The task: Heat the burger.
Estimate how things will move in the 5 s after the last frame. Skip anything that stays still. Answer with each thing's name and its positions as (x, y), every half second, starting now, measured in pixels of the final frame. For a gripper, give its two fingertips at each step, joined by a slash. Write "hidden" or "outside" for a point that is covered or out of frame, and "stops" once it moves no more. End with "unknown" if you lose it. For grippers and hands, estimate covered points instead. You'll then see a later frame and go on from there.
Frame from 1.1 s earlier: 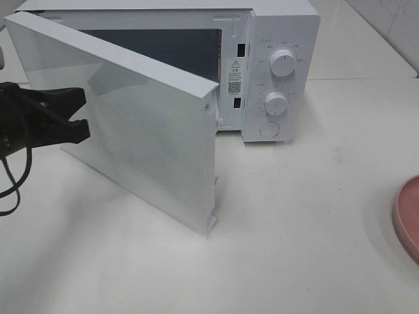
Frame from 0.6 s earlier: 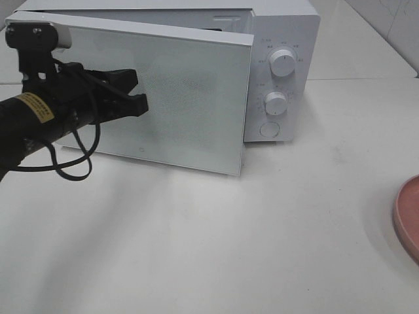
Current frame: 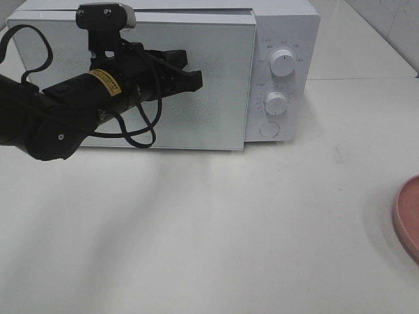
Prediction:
black robot gripper: (185, 59)/(201, 80) (216, 58)/(231, 82) (224, 67)/(242, 81) (213, 111)/(237, 106) (131, 161)/(185, 174) (32, 152)/(96, 174) outside outside outside outside outside

